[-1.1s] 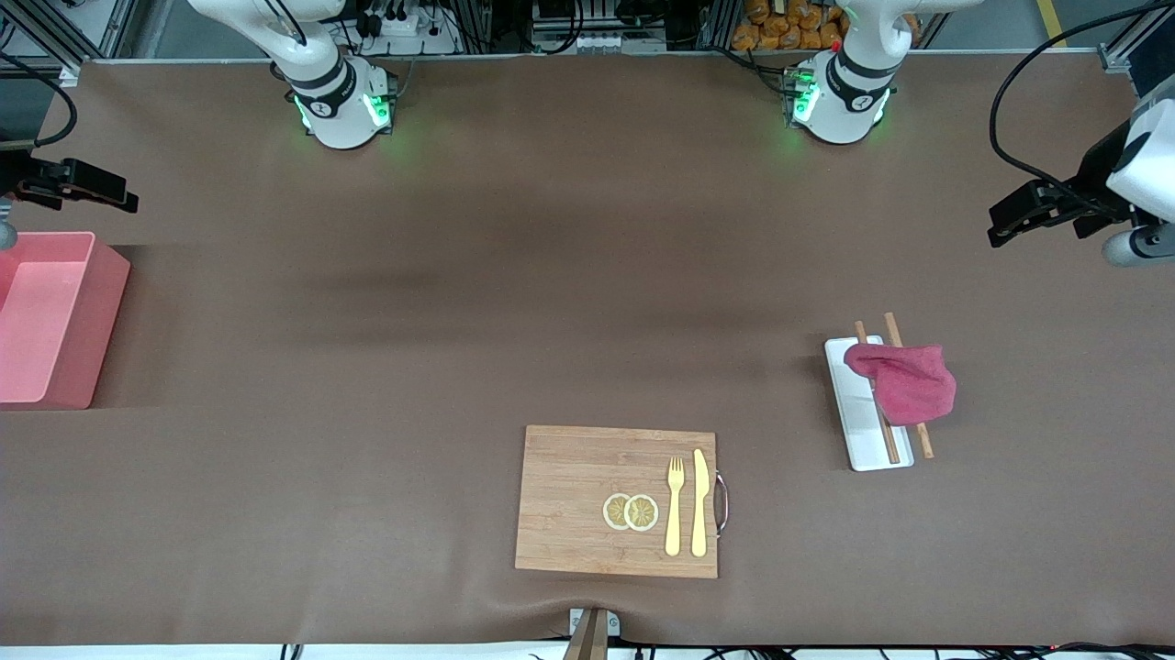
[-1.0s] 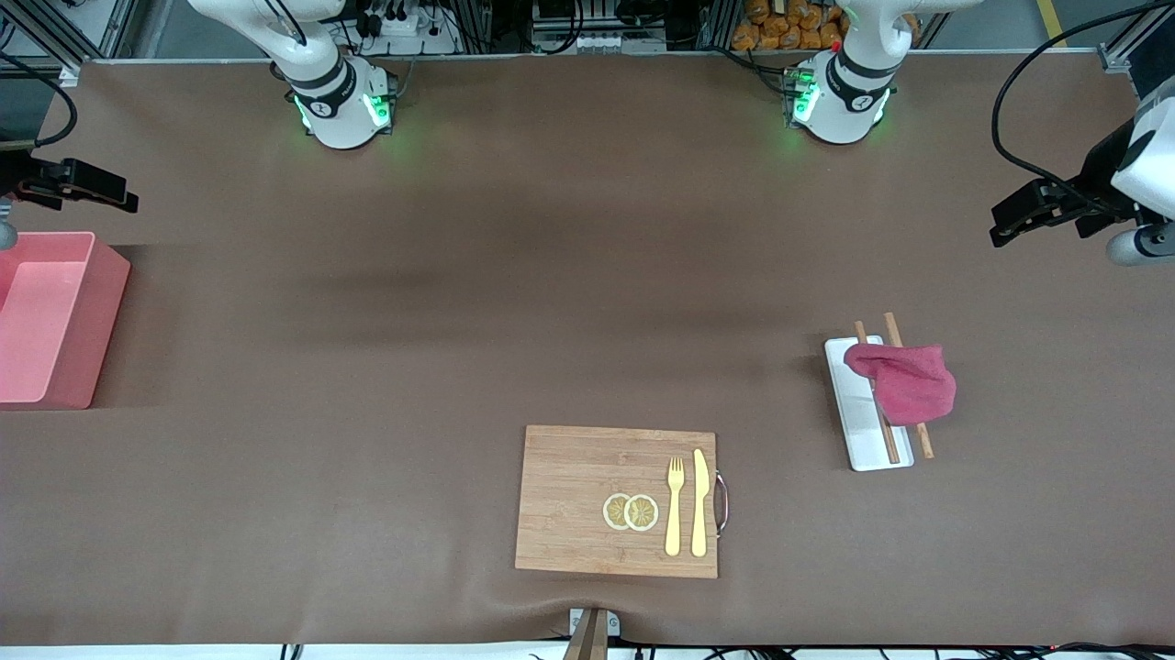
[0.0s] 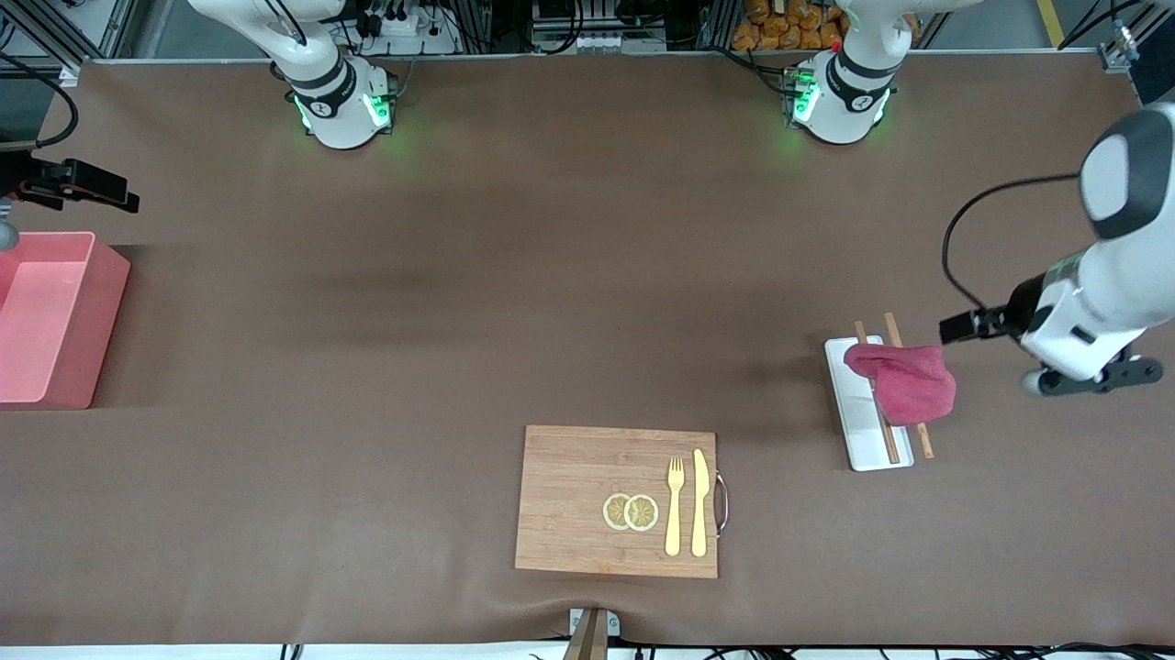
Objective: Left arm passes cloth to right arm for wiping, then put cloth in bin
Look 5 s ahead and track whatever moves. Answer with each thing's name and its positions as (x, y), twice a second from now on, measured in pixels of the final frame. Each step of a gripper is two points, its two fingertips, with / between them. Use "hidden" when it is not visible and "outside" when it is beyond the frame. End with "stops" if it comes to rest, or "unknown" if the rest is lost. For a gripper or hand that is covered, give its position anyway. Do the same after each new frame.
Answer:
pink cloth: (907, 381) (907, 381) (904, 381) (883, 377) (850, 368) (736, 350) (632, 341) (552, 333) (523, 317) (511, 320) (514, 325)
robot's left gripper: (947, 337)/(1012, 327) (918, 381)/(976, 368) (906, 377)/(945, 367) (918, 365)/(920, 364) (859, 353)/(861, 352) (738, 320)/(740, 319) (636, 322)/(637, 320) (560, 317)/(560, 314) (530, 299)/(530, 297) (519, 304)/(519, 302) (515, 304)/(515, 302)
robot's right gripper: (66, 203)/(136, 205) (67, 203)/(136, 205) (70, 203)/(139, 206) (71, 203)/(139, 206) (94, 213)/(157, 216) (190, 232)/(241, 246) (307, 265)/(341, 297) (392, 271)/(425, 309) (383, 263)/(413, 300) (450, 317)/(482, 356) (485, 312)/(506, 334)

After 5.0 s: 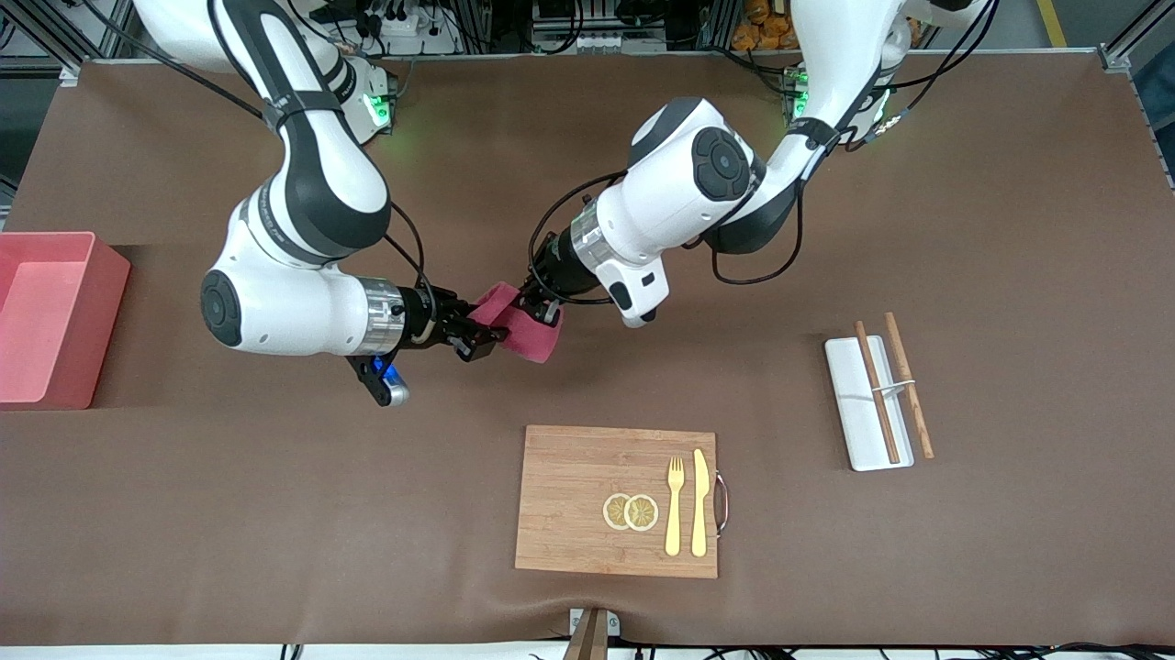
pink cloth: (514, 325) (473, 337) (352, 354) (320, 358) (320, 361) (321, 364) (307, 328) (88, 275) hidden (35, 359) (35, 359)
robot's left gripper: (515, 304)/(515, 302) (513, 318)/(517, 290) (557, 301)/(575, 243) (731, 235)/(782, 195) (918, 241)/(984, 213) (1043, 225)/(1120, 209) (1073, 217)/(1150, 201) (1066, 217)/(1143, 202) (1037, 214)/(1113, 201) (1027, 215)/(1103, 203) (1024, 217)/(1101, 204)
robot's right gripper: (485, 312)/(506, 334) (453, 337)/(454, 338) (322, 362)/(323, 363) (149, 355)/(151, 355) (63, 348)/(65, 348) (237, 372)/(239, 372) (304, 331)/(306, 332) (51, 272)/(53, 272) outside outside (71, 276)/(147, 277)

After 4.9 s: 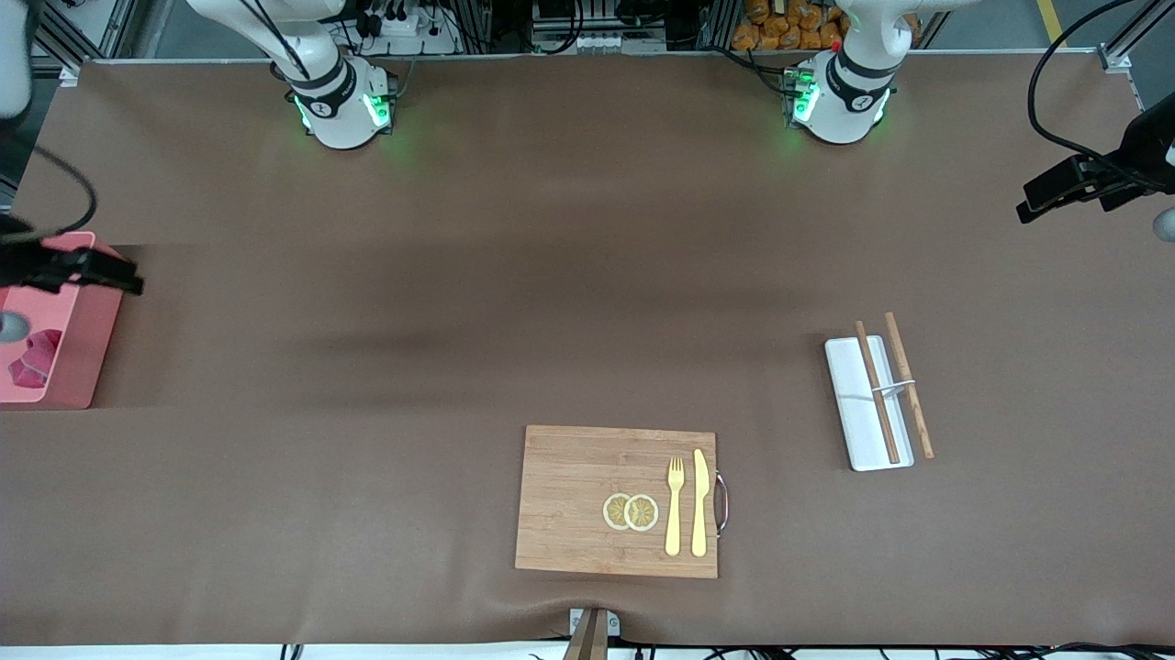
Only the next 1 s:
robot's right gripper: (59, 288)/(134, 289) (67, 228)/(141, 229) (34, 192)/(108, 196)

